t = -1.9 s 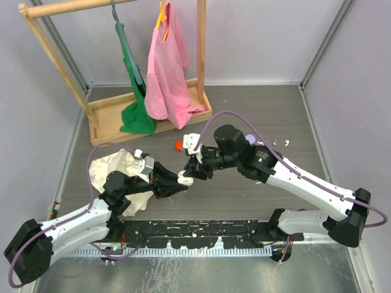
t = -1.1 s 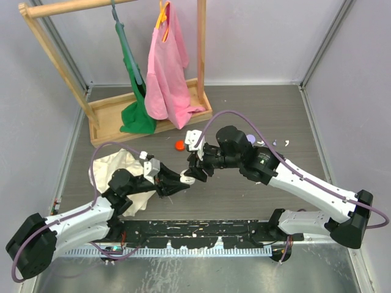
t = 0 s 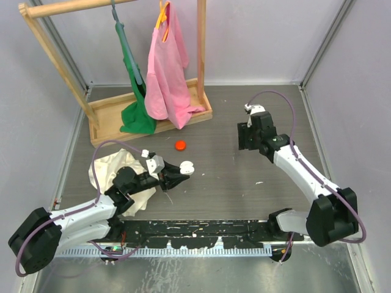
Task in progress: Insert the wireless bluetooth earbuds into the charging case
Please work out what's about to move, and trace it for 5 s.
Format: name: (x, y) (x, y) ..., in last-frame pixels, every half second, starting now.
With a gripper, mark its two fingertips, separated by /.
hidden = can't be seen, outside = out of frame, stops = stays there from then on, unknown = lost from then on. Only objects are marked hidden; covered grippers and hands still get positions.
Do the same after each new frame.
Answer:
white earbud: hidden hidden (261, 143) (261, 144) (260, 144) (248, 152) (224, 164) (223, 170) (223, 170) (223, 170) hidden
robot's right gripper: (240, 143)/(254, 141) (262, 141)/(269, 142) (261, 139)/(266, 140) (261, 140)/(265, 142) (261, 141)/(263, 142) (249, 150)/(251, 150) (223, 162)/(226, 162) (222, 168)/(227, 167) stops

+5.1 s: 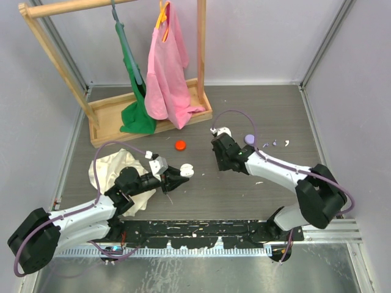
robot's right gripper: (221, 165)/(224, 164) (210, 154)/(214, 152) (195, 158)/(198, 155) (186, 168)/(188, 164) (183, 172)/(185, 168) (182, 173)/(183, 169) (182, 174)/(183, 170) (182, 175)/(183, 170) (181, 176)/(185, 168) (184, 170)/(192, 157) (190, 168)/(200, 155)

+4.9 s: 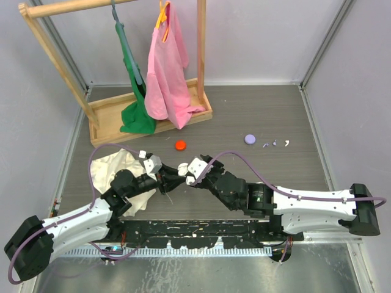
robot's right gripper: (191, 167)/(200, 155) (188, 171)/(197, 158) (186, 175)/(195, 162) (183, 174)/(191, 161) (180, 172)/(190, 159) (200, 147)/(215, 137) (232, 137)/(250, 134) (260, 131)/(278, 134) (281, 132)/(293, 138) (284, 139)/(291, 143) (285, 141)/(289, 142)

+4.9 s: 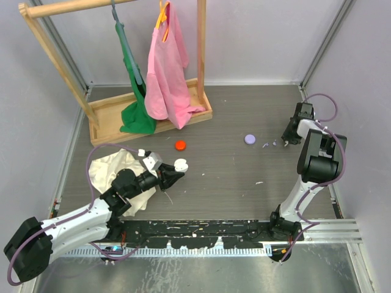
white earbud: (287, 143) (277, 153) (249, 161) (233, 174) (232, 178) (232, 178) (232, 178) (232, 178) (232, 179) (230, 177) (225, 174)
robot's right gripper: (285, 141)/(289, 142) (279, 150)/(283, 152) (248, 157)/(252, 158) (231, 170)/(235, 170) (228, 176)/(234, 176) (229, 178)/(236, 177) (228, 176)/(234, 175) (228, 176)/(234, 176) (229, 176)/(234, 176) (230, 178)/(234, 178) (220, 170)/(224, 168)

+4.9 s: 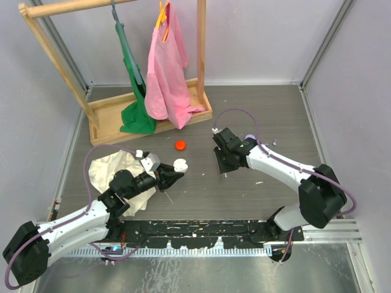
white earbud: (225, 174) hidden hidden hidden hidden (181, 167) (181, 168) (182, 168) stops
robot's right gripper: (221, 171)/(225, 170) (205, 157)/(209, 155) (191, 160)/(194, 157) (182, 165)/(184, 162) (180, 164)/(182, 160) (179, 167)/(182, 163) (179, 169)/(182, 166) (179, 173)/(185, 165) (182, 171)/(191, 158) (184, 169)/(196, 157) (187, 167)/(200, 156)

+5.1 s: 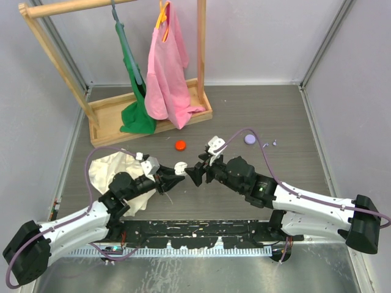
white charging case: (181, 169) (182, 173) (182, 172) (183, 173) (184, 170) (182, 163) (176, 157) (172, 152) stops
robot's left gripper: (182, 171)/(184, 175) (184, 175)/(185, 179) (184, 175)/(186, 180) (184, 174)/(185, 179) (184, 173)/(186, 177) (183, 164)/(186, 167) (175, 163)/(179, 163) (171, 157)/(176, 155) (170, 154)/(178, 148) (155, 160)/(168, 153) (145, 157)/(161, 155)
robot's right gripper: (186, 168)/(199, 156) (180, 167)/(191, 154) (176, 177)/(185, 164) (177, 180)/(184, 167) (182, 175)/(191, 161) (206, 166)/(222, 158) (222, 164)/(240, 160) (225, 162)/(244, 158) (226, 161)/(244, 158) (226, 163)/(245, 159) (227, 154)/(249, 151)

